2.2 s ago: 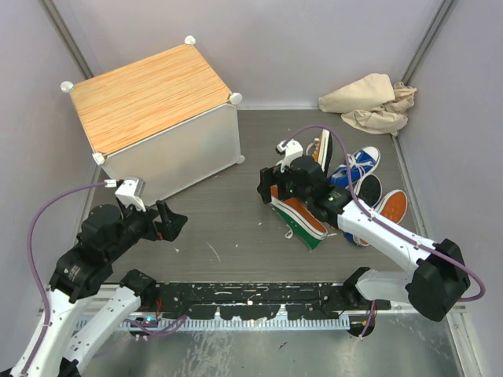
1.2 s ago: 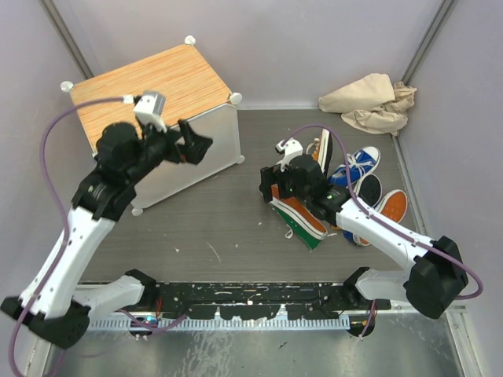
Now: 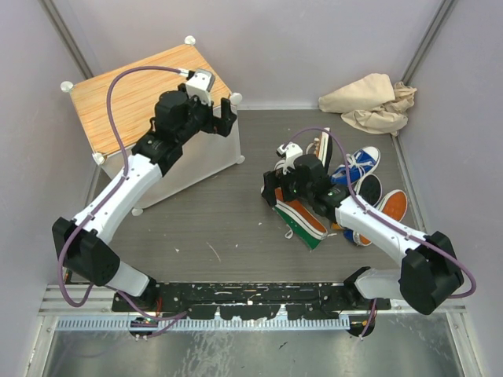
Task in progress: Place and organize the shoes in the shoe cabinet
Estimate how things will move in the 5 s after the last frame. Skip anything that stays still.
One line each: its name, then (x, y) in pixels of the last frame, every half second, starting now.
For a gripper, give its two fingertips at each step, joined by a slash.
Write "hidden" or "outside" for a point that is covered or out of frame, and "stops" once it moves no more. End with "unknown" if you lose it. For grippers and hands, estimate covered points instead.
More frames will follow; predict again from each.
translucent white cabinet door: (176, 157) (181, 168) (187, 181) (186, 185) (178, 200) (158, 229) (144, 243) stops
green sneaker: (296, 217) (296, 217) (296, 217) (296, 217) (296, 217) (296, 217) (296, 217) (292, 216) (268, 221) (243, 230) (238, 233)
left gripper: (226, 99)/(237, 117) (217, 123)/(234, 143) (204, 155)/(225, 176) (191, 179)/(210, 204) (186, 185)/(203, 212) (183, 184)/(201, 208) (180, 193)/(199, 212) (177, 198)/(197, 218) (175, 200)/(195, 221) stops
right gripper: (270, 207)/(288, 201) (272, 207)/(290, 201) (275, 203)/(294, 199) (274, 200)/(294, 198) (250, 228)/(272, 229) (238, 260)/(259, 264) (265, 235)/(281, 231) (280, 222)/(294, 221) (263, 221)/(273, 221) (237, 224)/(248, 226) (250, 221)/(263, 224)

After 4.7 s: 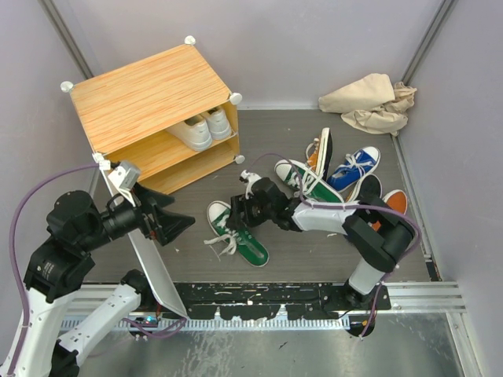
green sneaker: (310, 185) (310, 185) (309, 183) (301, 183) (276, 191) (262, 201) (254, 207) (263, 205) (265, 208) (262, 212) (262, 212)
left gripper: (174, 200)/(195, 220) (173, 203)/(194, 224) (171, 205)/(191, 227) (167, 207)/(188, 229) (166, 208)/(188, 229) (166, 208)/(188, 229) stops
right gripper: (230, 228)/(243, 229) (269, 215)/(282, 219) (274, 214)/(287, 219) (276, 210)/(287, 215) (274, 209)/(284, 212) (260, 215)/(270, 217) (256, 222)/(266, 223) (266, 226)/(276, 228) (262, 232)/(274, 233) (253, 242)/(268, 238) (253, 248)/(269, 239)

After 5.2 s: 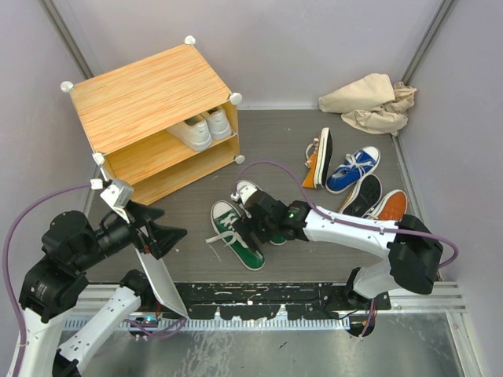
green sneaker: (237, 235) (237, 235) (237, 235) (238, 234) (238, 233) (239, 231) (230, 220) (202, 210) (175, 197) (155, 182) (143, 169)
green sneaker: (262, 212) (261, 212) (260, 213) (258, 214) (258, 214) (257, 214) (246, 202) (217, 191) (190, 179) (174, 167) (162, 156)
left gripper: (164, 212)/(187, 232) (165, 212)/(188, 231) (166, 212)/(189, 231) (166, 213)/(189, 231) (166, 213)/(189, 231) (165, 213)/(189, 230) (160, 209)/(183, 229) (149, 204)/(173, 227) (144, 204)/(168, 227) (145, 210)/(170, 231) (145, 216)/(170, 234)
right gripper: (252, 251)/(270, 240) (254, 253)/(271, 243) (253, 252)/(269, 242) (254, 250)/(268, 242) (255, 248)/(266, 241) (258, 244)/(264, 240) (251, 231)/(256, 228) (228, 217)/(233, 214) (200, 203)/(206, 199) (180, 190)/(185, 187) (167, 179)/(172, 176)

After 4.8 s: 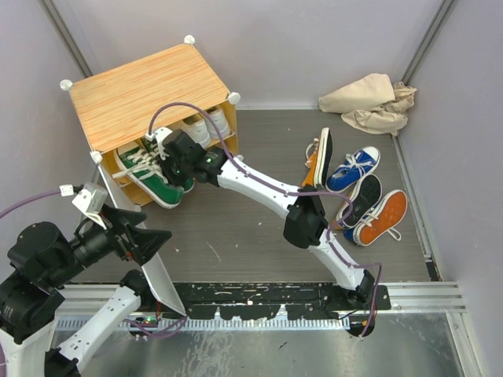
green sneaker: (147, 174) (138, 166) (131, 166) stops
green sneaker: (167, 161) (160, 151) (160, 148) (160, 148) (159, 148) (155, 145) (151, 141) (149, 137) (147, 133) (148, 131) (151, 131)
left gripper: (146, 215)/(171, 233) (144, 218)/(170, 234) (140, 220)/(168, 234) (135, 221)/(164, 232) (133, 221)/(162, 231) (132, 221)/(161, 232) (132, 221)/(161, 232) (132, 221)/(161, 232) (132, 221)/(161, 232) (132, 221)/(161, 232) (126, 218)/(158, 229)
right gripper: (171, 184)/(177, 181) (159, 174)/(168, 171) (152, 170)/(170, 167) (168, 185)/(185, 179) (174, 181)/(186, 181) (169, 170)/(179, 177) (164, 163)/(175, 172) (161, 159)/(172, 169) (158, 155)/(170, 167) (158, 147)/(172, 163) (154, 176)/(170, 192)

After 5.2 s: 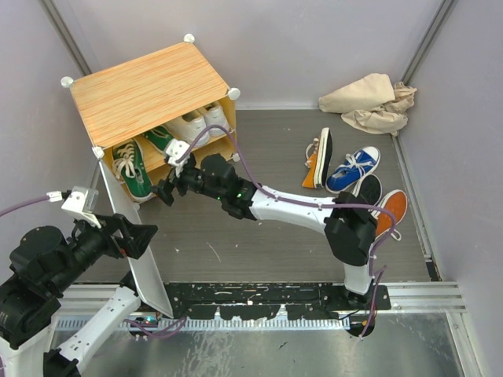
green sneaker: (131, 166) (131, 166) (130, 166) (129, 164) (127, 159) (124, 153) (123, 149) stops
left gripper: (123, 216)/(157, 228) (123, 218)/(156, 229) (122, 222)/(153, 230) (119, 224)/(151, 232) (116, 227)/(149, 235) (114, 230)/(146, 238) (113, 232)/(145, 239) (115, 229)/(147, 236) (118, 225)/(150, 232) (127, 222)/(157, 232) (135, 218)/(164, 231)
right gripper: (152, 189)/(169, 205) (146, 189)/(158, 206) (142, 184)/(151, 202) (141, 180)/(151, 198) (141, 175)/(152, 191) (137, 169)/(147, 183) (134, 167)/(143, 182) (145, 167)/(154, 186) (199, 167)/(223, 176) (276, 165)/(316, 158) (306, 166)/(336, 162)

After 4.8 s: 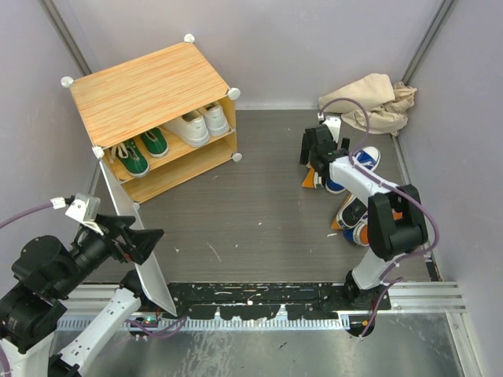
orange sneaker: (318, 159) (312, 161) (272, 177) (229, 223) (233, 220) (247, 215) stops
orange sneaker: (358, 203) (358, 203) (358, 203) (358, 203) (358, 203) (358, 203) (358, 203) (358, 203) (349, 198) (306, 173) (227, 224)
left gripper: (135, 218)/(164, 231) (134, 218)/(163, 231) (133, 218)/(163, 231) (133, 218)/(163, 231) (131, 219)/(161, 232) (134, 220)/(163, 235) (134, 223)/(162, 241) (134, 224)/(161, 243) (135, 223)/(163, 243) (139, 218)/(167, 237) (138, 216)/(167, 234)
right gripper: (303, 163)/(343, 157) (306, 174)/(321, 172) (273, 192)/(287, 194) (234, 235)/(249, 232) (247, 230)/(264, 223) (286, 191)/(305, 192) (317, 189)/(335, 193) (328, 203)/(347, 208) (335, 208)/(350, 212) (305, 199)/(317, 204) (240, 241)/(253, 238)

